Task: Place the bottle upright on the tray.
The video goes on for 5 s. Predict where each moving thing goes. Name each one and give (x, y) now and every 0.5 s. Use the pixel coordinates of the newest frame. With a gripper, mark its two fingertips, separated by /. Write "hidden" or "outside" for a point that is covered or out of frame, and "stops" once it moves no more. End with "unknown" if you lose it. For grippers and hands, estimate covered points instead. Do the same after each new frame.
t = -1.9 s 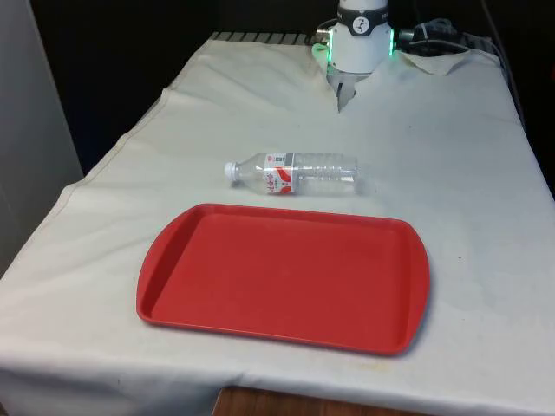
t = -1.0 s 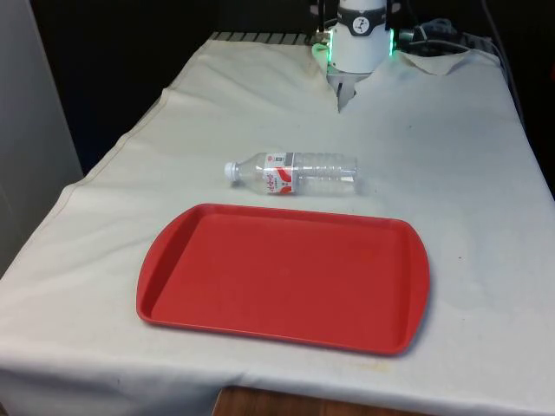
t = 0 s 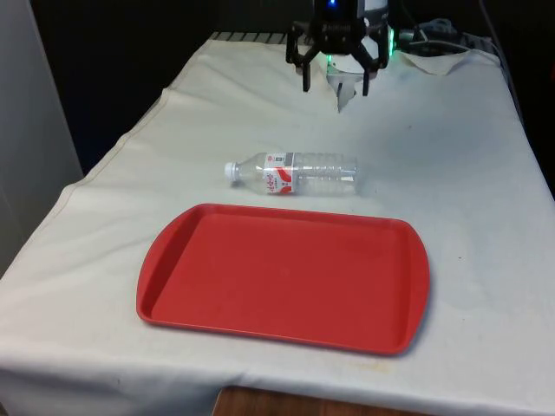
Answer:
black two-finger gripper: (306, 91)/(365, 95) (308, 99)/(366, 106) (310, 106)/(366, 114) (310, 107)/(364, 118) (308, 107)/(360, 120) (304, 108)/(352, 123) (306, 109)/(350, 126) (307, 109)/(347, 129) (304, 110)/(339, 130) (301, 110)/(332, 132) (294, 110)/(320, 133)

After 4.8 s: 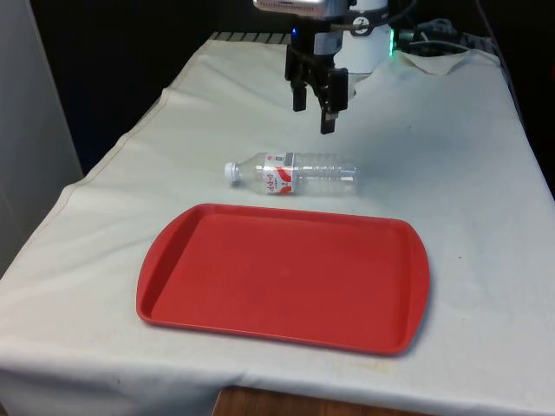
black two-finger gripper: (299, 110)/(327, 133) (287, 111)/(310, 134) (279, 112)/(297, 136) (278, 114)/(292, 139) (279, 117)/(289, 143) (279, 120)/(285, 146) (278, 122)/(279, 148) (272, 122)/(271, 149) (264, 120)/(261, 146) (262, 123)/(257, 148) (262, 127)/(257, 152)

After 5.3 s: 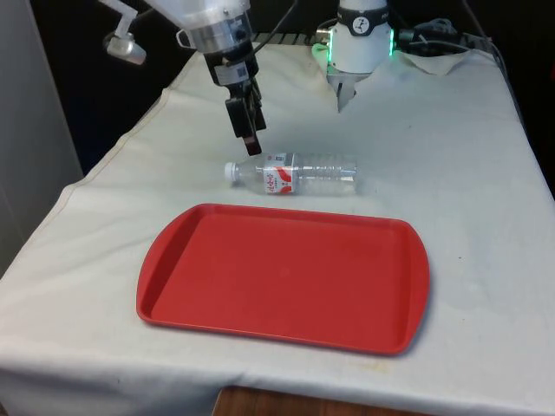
black two-finger gripper: (261, 128)/(255, 154) (260, 131)/(254, 157) (259, 134)/(253, 160) (258, 138)/(252, 164) (257, 141)/(250, 167) (259, 145)/(251, 171) (266, 149)/(256, 177) (271, 153)/(262, 183) (277, 155)/(267, 184) (281, 156)/(272, 185) (286, 158)/(279, 188)

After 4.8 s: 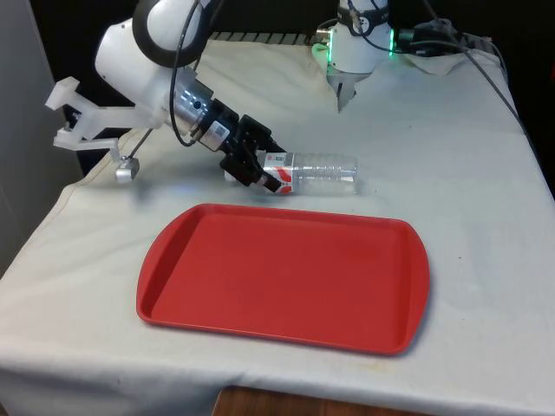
clear plastic water bottle: (296, 173) (296, 173) (296, 172) (295, 170) (293, 166) (287, 163) (280, 161) (275, 163) (273, 170) (275, 181) (270, 185)
black two-finger gripper: (285, 158)/(277, 188) (287, 159)/(280, 189) (286, 159)/(283, 185) (286, 160)/(285, 179) (284, 159)/(283, 173) (277, 155)/(276, 169) (269, 153)/(267, 168) (262, 154)/(260, 170) (261, 159)/(258, 175) (265, 167)/(261, 184) (260, 171)/(256, 187)

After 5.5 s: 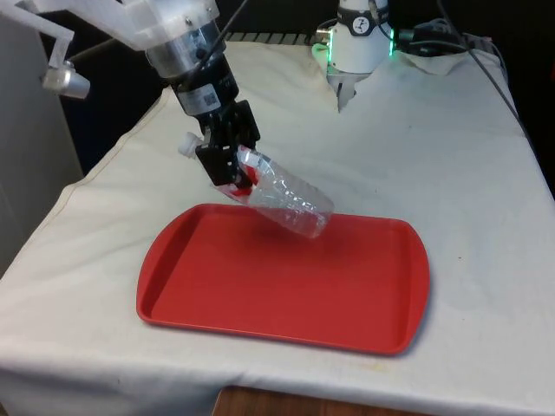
clear plastic water bottle: (260, 185) (251, 178) (248, 179) (247, 179) (234, 181) (221, 182) (220, 185) (221, 189) (223, 193) (232, 197) (240, 201)
black two-finger gripper: (250, 171)/(245, 187) (240, 164)/(235, 180) (241, 166)/(235, 182) (240, 166)/(234, 183) (227, 167)/(220, 184) (214, 168)/(207, 184) (213, 171)/(205, 188) (214, 175)/(206, 191) (216, 179)/(207, 195) (226, 183)/(218, 200) (236, 187)/(229, 204)

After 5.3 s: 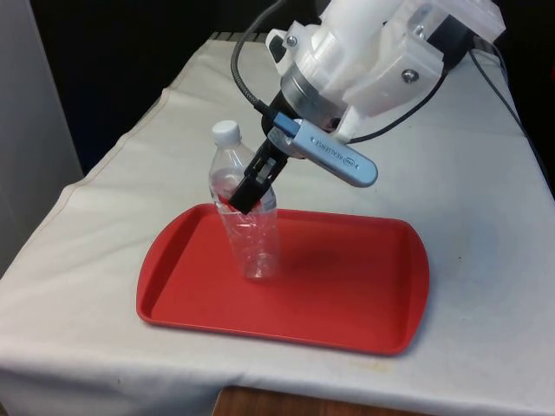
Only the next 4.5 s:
clear plastic water bottle: (245, 204) (248, 203) (250, 202) (252, 202) (256, 203) (256, 198) (258, 199) stops
black two-finger gripper: (242, 190)/(235, 207) (244, 189)/(238, 207) (247, 189)/(240, 207) (250, 190)/(243, 208) (253, 192)/(246, 210) (251, 179)/(240, 217) (254, 173)/(243, 211) (257, 168)/(246, 205) (265, 156)/(255, 191) (268, 147)/(258, 182)

